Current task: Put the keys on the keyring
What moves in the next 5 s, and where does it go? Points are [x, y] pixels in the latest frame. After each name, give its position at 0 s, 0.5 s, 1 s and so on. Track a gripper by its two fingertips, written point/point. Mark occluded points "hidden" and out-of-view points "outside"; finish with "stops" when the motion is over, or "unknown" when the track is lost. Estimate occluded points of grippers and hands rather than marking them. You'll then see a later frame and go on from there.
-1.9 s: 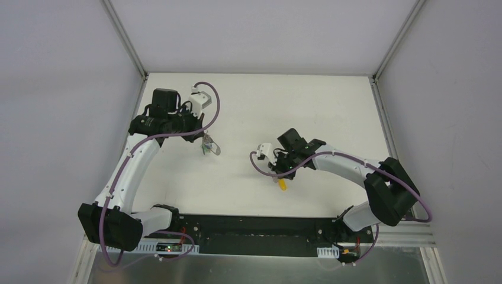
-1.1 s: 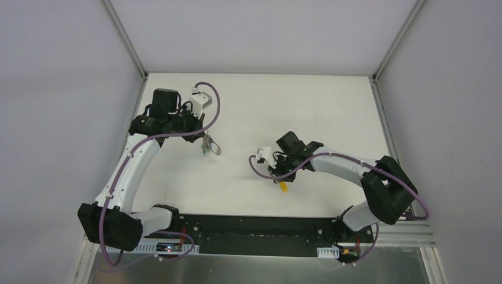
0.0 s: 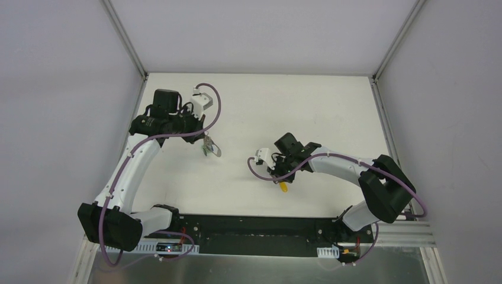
metal keyring with green and blue tagged keys: [212, 146] [213, 147] [230, 154] [239, 157] [243, 157] [243, 154] [246, 150] [249, 156] [248, 159] stops
key with yellow tag: [282, 184] [281, 181] [271, 164] [267, 153] [263, 148] [267, 145] [265, 143] [255, 149] [252, 149] [249, 151] [248, 152]
robot's left gripper: [205, 134]/[205, 134] [209, 135]/[209, 135] [229, 140]/[229, 141] [237, 142]/[238, 143] [242, 144]/[242, 145] [242, 142]/[243, 142] [242, 137]/[243, 138] [243, 142]/[244, 142] [243, 146]/[243, 147] stops
robot's right gripper: [279, 181]/[279, 181] [277, 177]/[277, 177] [267, 151]/[267, 151] [268, 147]/[268, 147] [262, 141]/[262, 141] [266, 139]/[266, 139] [265, 136]/[265, 136] [255, 145]/[255, 145] [251, 143]/[251, 143] stops

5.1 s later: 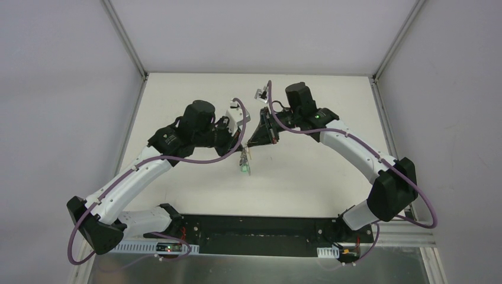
metal keyring with green and blue tagged keys: [246, 160] [247, 161] [246, 160] [244, 161] [245, 162] [246, 161] [246, 162] [247, 163] [248, 165] [249, 167] [252, 169]
key with yellow tag: [249, 152] [249, 153] [248, 152] [249, 152] [249, 153] [249, 154] [249, 155] [249, 156] [249, 157] [251, 160] [255, 162]
robot's left gripper: [243, 147]/[244, 147] [243, 147]/[244, 147] [243, 148]/[243, 148] [243, 148]/[244, 149] [244, 149]/[244, 149] [244, 149]/[244, 149] [244, 149]/[244, 150] [244, 149]/[244, 150] [244, 151]/[244, 151] [246, 154]/[246, 155] [253, 156]/[254, 157]
robot's right gripper: [248, 144]/[248, 144] [248, 145]/[248, 145] [248, 145]/[248, 145] [248, 146]/[248, 146] [248, 147]/[248, 147] [247, 147]/[247, 147] [248, 147]/[248, 147] [248, 147]/[248, 147] [248, 149]/[248, 149] [253, 152]/[253, 147] [258, 152]/[257, 147]

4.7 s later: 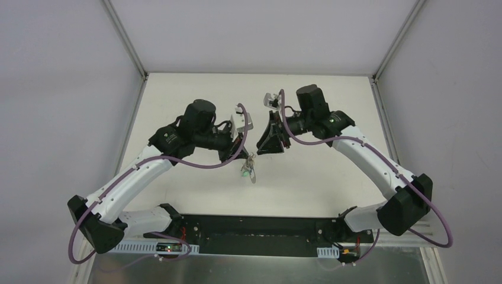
metal keyring with green and blue tagged keys: [249, 168] [255, 170] [259, 168] [260, 168] [260, 169] [259, 170] stops
key with yellow tag: [251, 162] [258, 163] stops
robot's left gripper: [250, 155]/[250, 155] [256, 156]/[256, 157] [259, 153]/[260, 154] [260, 153]/[260, 154] [259, 152]/[259, 153] [252, 150]/[253, 154] [254, 150]/[254, 158] [259, 148]/[259, 157] [258, 152]/[258, 157] stops
robot's right gripper: [257, 152]/[257, 147] [259, 155]/[259, 150] [261, 157]/[260, 155] stops

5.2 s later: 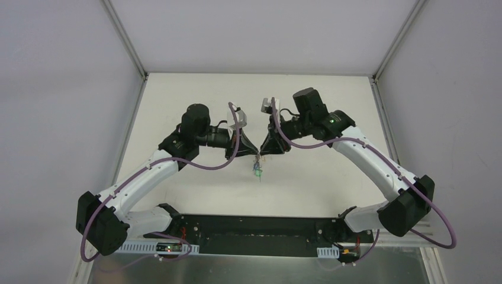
robot's left gripper: [259, 150]/[259, 151] [261, 145]/[261, 146] [261, 141]/[262, 142] [262, 141]/[262, 141] [259, 141]/[260, 145] [258, 145]/[258, 150] [258, 148]/[258, 150] [258, 149]/[258, 150] [259, 143]/[259, 143] stops

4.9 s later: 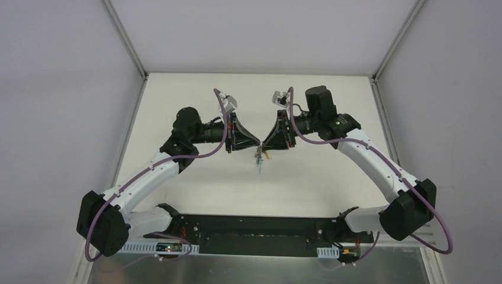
robot's left gripper: [261, 140]/[261, 141] [260, 140]/[260, 140] [258, 139]/[259, 144] stops

